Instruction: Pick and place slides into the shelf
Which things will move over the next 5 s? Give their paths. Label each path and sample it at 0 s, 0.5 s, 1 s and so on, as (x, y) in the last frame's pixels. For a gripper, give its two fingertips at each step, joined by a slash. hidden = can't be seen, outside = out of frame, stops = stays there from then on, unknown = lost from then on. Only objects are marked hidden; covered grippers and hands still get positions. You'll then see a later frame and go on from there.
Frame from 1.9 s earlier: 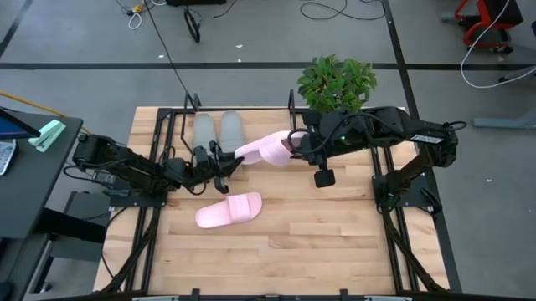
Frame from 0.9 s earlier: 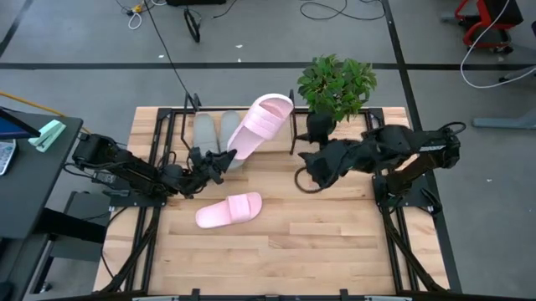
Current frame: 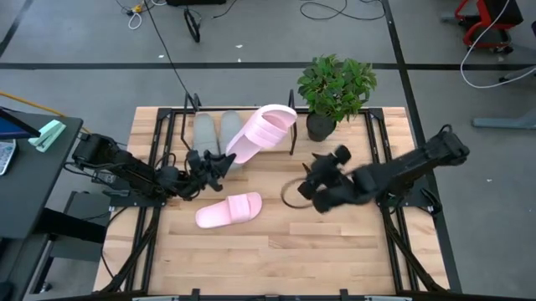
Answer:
pink slide sandal: (262, 132) (265, 130) (273, 125) (264, 99) (256, 92) (248, 104) (249, 110) (251, 115) (253, 113) (255, 113) (257, 111)
robot's left gripper: (234, 152)/(235, 154) (237, 152)/(238, 154) (246, 147)/(247, 148) (243, 128)/(243, 128) (241, 125)/(240, 124) (238, 140)/(237, 139) (238, 148)/(237, 147) (240, 150)/(239, 148) (241, 147)/(240, 146) (243, 147)/(243, 146) (246, 144)/(245, 143)
robot's right gripper: (303, 163)/(312, 154) (306, 178)/(314, 173) (281, 185)/(287, 177) (274, 156)/(279, 149) (290, 128)/(292, 127) (265, 134)/(269, 132) (254, 142)/(259, 143) (253, 141)/(259, 143) (254, 137)/(259, 139) (254, 134)/(259, 137) (248, 138)/(251, 142)

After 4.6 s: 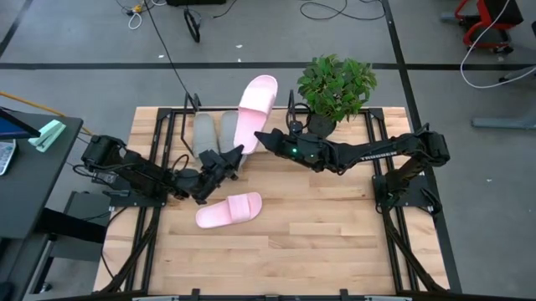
pink slide sandal: (255, 114) (258, 110) (257, 105) (257, 104) (257, 103) (257, 101) (255, 103) (252, 104) (248, 123) (249, 128) (251, 127)
robot's left gripper: (244, 147)/(243, 146) (246, 144)/(245, 143) (245, 139)/(244, 137) (245, 137)/(244, 136) (246, 137)/(245, 136) (247, 138)/(246, 137) (250, 143)/(248, 141) (248, 150)/(245, 147) (239, 148)/(234, 146) (218, 145)/(209, 145) (211, 150)/(201, 151)
robot's right gripper: (254, 133)/(259, 136) (248, 138)/(251, 141) (250, 135)/(253, 137) (249, 139)/(252, 142) (250, 139)/(253, 141) (251, 138)/(254, 139) (251, 139)/(252, 139) (257, 138)/(258, 139) (263, 154)/(265, 154) stops

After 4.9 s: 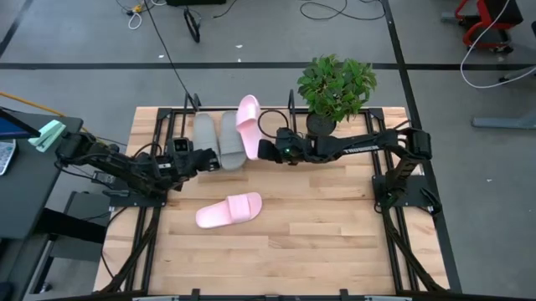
robot's left gripper: (211, 149)/(202, 150) (211, 151)/(201, 151) (211, 151)/(201, 151) (210, 151)/(201, 151) (210, 150)/(202, 151) (212, 151)/(203, 152) (212, 151)/(203, 152) (212, 150)/(204, 150) (212, 150)/(203, 150) (213, 154)/(204, 155) (228, 172)/(220, 175)
robot's right gripper: (260, 153)/(262, 154) (261, 146)/(263, 147) (261, 148)/(262, 148) (261, 146)/(263, 147) (261, 144)/(263, 145) (256, 146)/(258, 147) (256, 147)/(259, 149) (255, 147)/(260, 151) (257, 150)/(263, 153) (259, 161)/(264, 161) (272, 190)/(279, 189)

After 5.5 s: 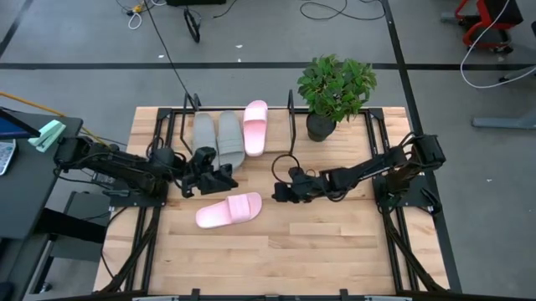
pink slide sandal: (229, 211) (229, 211) (229, 211) (228, 211) (227, 212) (236, 210) (254, 206) (274, 194) (279, 180) (282, 167) (280, 158)
robot's left gripper: (237, 184)/(230, 187) (237, 181)/(231, 184) (237, 182)/(231, 184) (237, 183)/(229, 185) (236, 184)/(229, 185) (236, 184)/(229, 185) (234, 183)/(227, 185) (238, 194)/(233, 195) (242, 195)/(237, 198) (247, 188)/(243, 190) (263, 187)/(260, 191)
robot's right gripper: (271, 197)/(277, 197) (264, 204)/(269, 204) (262, 205)/(268, 206) (252, 207)/(258, 207) (256, 203)/(262, 203) (259, 199)/(259, 199) (280, 188)/(281, 188) (296, 168)/(297, 167) (291, 149)/(291, 147) (289, 141)/(289, 140) (285, 133)/(285, 131)

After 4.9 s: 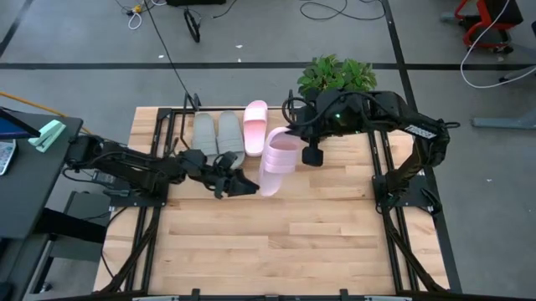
pink slide sandal: (280, 160) (283, 153) (287, 153) (298, 166) (299, 170) (292, 158) (287, 155) (296, 153) (294, 153) (292, 150) (291, 147)
robot's left gripper: (258, 188)/(255, 191) (269, 192)/(268, 196) (260, 181)/(263, 186) (258, 187)/(262, 191) (271, 187)/(277, 193) (266, 174)/(273, 180) (273, 162)/(281, 169) (275, 165)/(281, 169) (276, 161)/(283, 166) (278, 163)/(281, 165) (286, 166)/(288, 165)
robot's right gripper: (286, 133)/(286, 132) (292, 129)/(292, 128) (303, 120)/(303, 118) (308, 139)/(308, 137) (305, 146)/(305, 145) (298, 132)/(298, 131) (293, 129)/(293, 128) (300, 129)/(300, 127) (299, 130)/(299, 128) (301, 134)/(300, 126) (302, 135)/(299, 120)

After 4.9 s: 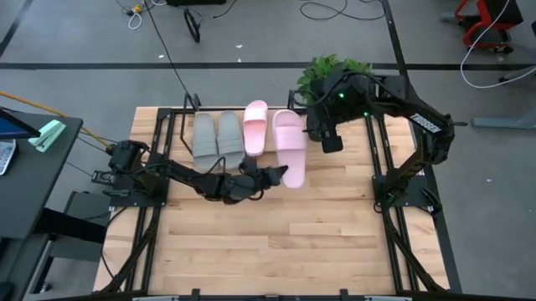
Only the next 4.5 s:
pink slide sandal: (290, 148) (295, 143) (298, 140) (297, 140) (293, 140) (284, 138) (278, 130) (275, 125) stops
robot's left gripper: (283, 165)/(285, 164) (292, 158)/(293, 157) (293, 158)/(294, 156) (294, 158)/(295, 156) (291, 165)/(293, 161) (268, 168)/(269, 166) (255, 156)/(254, 157) (239, 144)/(235, 146) stops
robot's right gripper: (302, 131)/(299, 116) (299, 143)/(295, 129) (295, 134)/(295, 122) (295, 128)/(295, 126) (294, 127)/(294, 126) (281, 127)/(281, 127) (268, 118)/(268, 117) (270, 110)/(270, 109) (273, 106)/(273, 106) (274, 108)/(274, 108)

